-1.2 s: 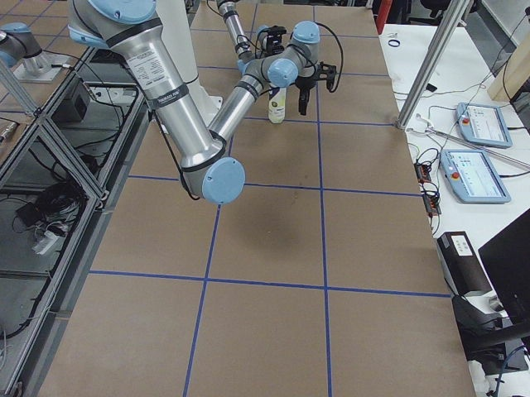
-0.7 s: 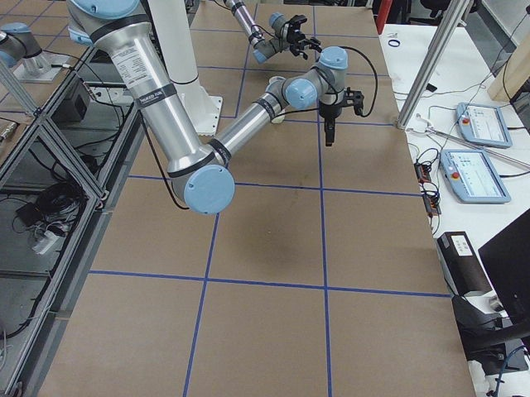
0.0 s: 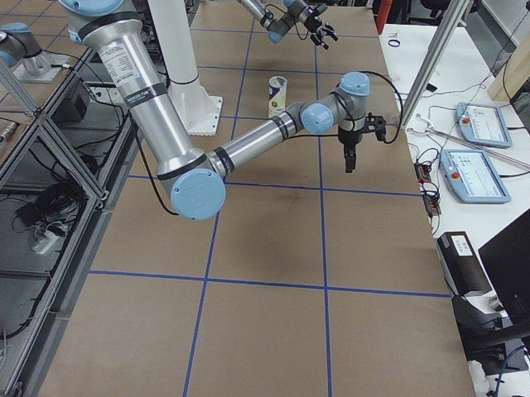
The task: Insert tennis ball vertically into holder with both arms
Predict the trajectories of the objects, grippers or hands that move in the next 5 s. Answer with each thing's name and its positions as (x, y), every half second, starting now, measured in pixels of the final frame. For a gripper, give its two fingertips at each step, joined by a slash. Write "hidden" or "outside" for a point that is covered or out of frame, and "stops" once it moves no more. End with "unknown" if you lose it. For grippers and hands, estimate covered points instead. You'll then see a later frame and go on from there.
robot's left gripper: (338, 42)/(329, 50) (336, 26)/(331, 34) (328, 16)/(326, 22) (319, 11)/(316, 16) (312, 5)/(312, 10) outside/(306, 4) outside/(302, 1) outside/(295, 4) stops
robot's right gripper: (346, 154)/(349, 172) (358, 171)/(362, 191) (360, 189)/(366, 210) (353, 215)/(359, 239) (344, 226)/(348, 252) (334, 234)/(338, 260) (326, 230)/(329, 256) (322, 229)/(325, 255) (319, 228)/(321, 254) (316, 230)/(317, 256) (315, 231)/(316, 257)

